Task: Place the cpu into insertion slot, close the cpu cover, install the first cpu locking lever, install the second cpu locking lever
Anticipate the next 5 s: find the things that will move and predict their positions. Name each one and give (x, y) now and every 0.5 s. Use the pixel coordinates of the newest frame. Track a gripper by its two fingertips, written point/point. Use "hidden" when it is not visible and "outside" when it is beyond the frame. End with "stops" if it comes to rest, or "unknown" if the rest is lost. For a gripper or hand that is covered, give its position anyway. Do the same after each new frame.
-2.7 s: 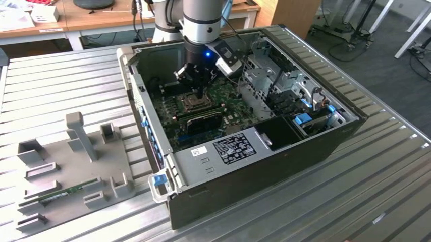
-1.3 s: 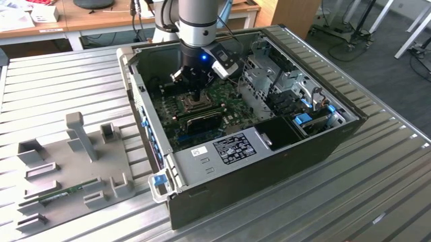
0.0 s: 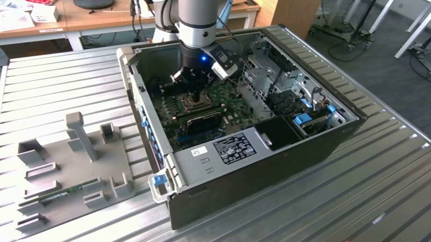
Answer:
gripper: (197, 100)/(196, 100) (197, 100)/(196, 100) (195, 101)/(195, 101) (193, 103)/(193, 103) (192, 105)/(192, 105) (191, 106)/(191, 106) (191, 107)/(191, 107) stops

